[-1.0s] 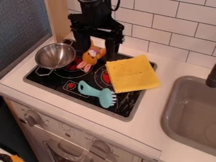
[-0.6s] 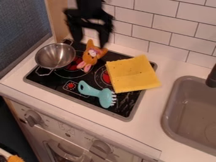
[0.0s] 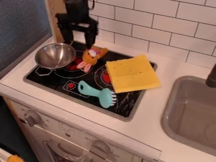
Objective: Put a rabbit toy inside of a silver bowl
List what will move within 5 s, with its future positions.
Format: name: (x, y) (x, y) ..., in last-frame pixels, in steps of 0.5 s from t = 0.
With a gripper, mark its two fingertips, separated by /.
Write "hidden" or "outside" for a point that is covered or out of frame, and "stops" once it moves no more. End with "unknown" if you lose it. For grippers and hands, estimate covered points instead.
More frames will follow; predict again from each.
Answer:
orange plush rabbit: (92, 56) (92, 55) (91, 55) (91, 56) (80, 45) (57, 42) (38, 51) (44, 56) (46, 56) stops
black robot gripper: (68, 43)/(89, 49) (81, 53)/(101, 59) (86, 55)/(102, 61) (89, 56)/(102, 61) (77, 46)/(91, 51) (55, 43)/(68, 47) (35, 51)/(49, 55) (41, 55)/(54, 59) (40, 56)/(58, 60) (40, 58)/(63, 61) (41, 46)/(63, 48)

